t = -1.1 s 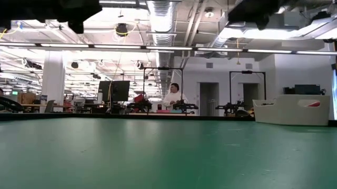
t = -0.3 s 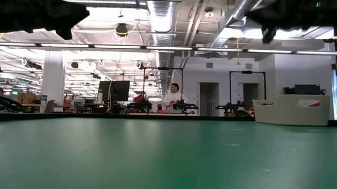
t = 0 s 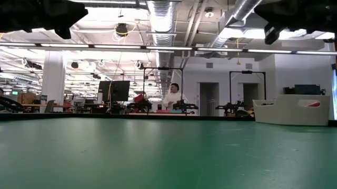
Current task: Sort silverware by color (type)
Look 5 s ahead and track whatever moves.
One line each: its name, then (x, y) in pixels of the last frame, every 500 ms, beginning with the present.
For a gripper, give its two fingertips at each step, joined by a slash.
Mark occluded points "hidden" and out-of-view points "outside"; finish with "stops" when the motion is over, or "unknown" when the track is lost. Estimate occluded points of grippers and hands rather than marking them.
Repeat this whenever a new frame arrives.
robot's left gripper: (88, 12)/(85, 8) (84, 14)/(81, 10) (84, 12)/(80, 8) (85, 18)/(82, 14) (87, 28)/(84, 24) (88, 44)/(85, 41) stops
robot's right gripper: (255, 8)/(255, 8) (269, 6)/(268, 6) (270, 25)/(270, 25) (273, 27)/(273, 27) (271, 45)/(269, 47) stops

